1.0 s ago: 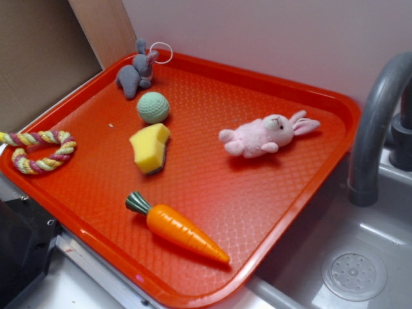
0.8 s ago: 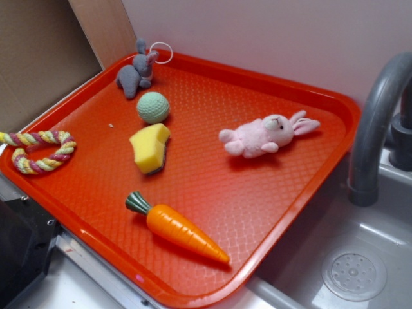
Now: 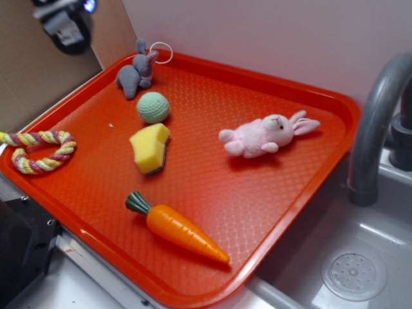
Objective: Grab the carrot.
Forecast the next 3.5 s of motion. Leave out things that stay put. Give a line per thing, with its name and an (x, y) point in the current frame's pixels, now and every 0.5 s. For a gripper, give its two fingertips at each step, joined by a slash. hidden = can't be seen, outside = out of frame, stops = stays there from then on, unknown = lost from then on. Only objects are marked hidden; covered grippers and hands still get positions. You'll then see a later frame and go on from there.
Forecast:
orange toy carrot: (178, 229) (178, 229) (178, 229) (178, 229) (172, 208) (156, 158) (141, 108) (129, 68)
robot's right gripper: (89, 13)/(88, 40) (168, 102)/(136, 143) (184, 154)/(148, 200) (177, 191)/(139, 236) (181, 208)/(144, 252) (173, 212)/(147, 245) (163, 191)/(147, 222) (100, 49)/(108, 69)

